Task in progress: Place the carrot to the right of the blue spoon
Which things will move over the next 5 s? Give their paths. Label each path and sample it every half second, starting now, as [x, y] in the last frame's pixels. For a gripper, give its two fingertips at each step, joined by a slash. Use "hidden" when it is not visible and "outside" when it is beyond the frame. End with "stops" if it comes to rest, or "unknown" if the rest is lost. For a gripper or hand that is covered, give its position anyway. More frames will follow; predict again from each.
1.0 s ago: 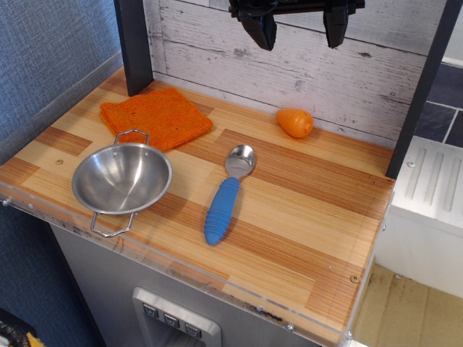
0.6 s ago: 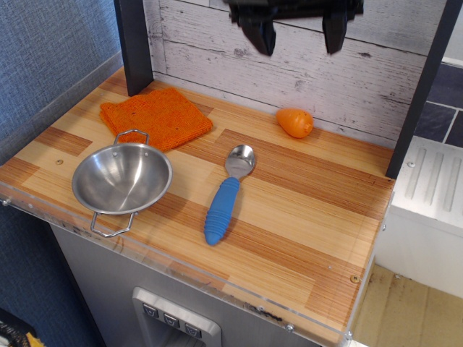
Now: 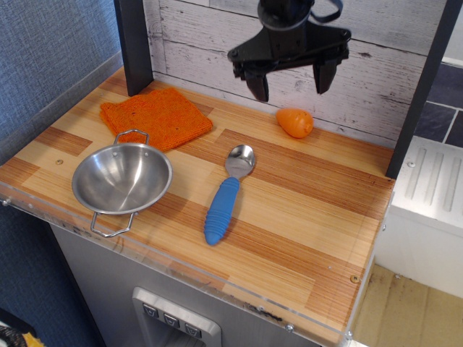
orange toy carrot: [295, 122] [295, 122] [295, 122] [296, 122] [300, 122] [295, 128] [305, 94] [308, 105] [310, 147] [291, 199] [260, 237]
black robot gripper: [263, 101]/[321, 93] [264, 117]/[317, 108] [276, 133]/[326, 124] [275, 143]/[323, 136] [283, 142]/[321, 137] [279, 148]/[316, 145] [286, 116]/[326, 114] [287, 127]/[330, 130] [286, 168]/[330, 179] [264, 216]/[305, 233] [236, 254]/[273, 277]

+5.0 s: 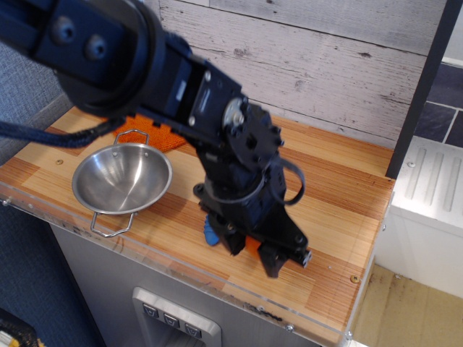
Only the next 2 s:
orange toy carrot: [260, 237] [260, 251] [263, 255] [268, 253] [272, 252]
black robot gripper: [236, 254]/[273, 277] [230, 263]/[269, 286] [226, 261]/[274, 286] [229, 246]/[282, 273] [243, 211]/[301, 239]

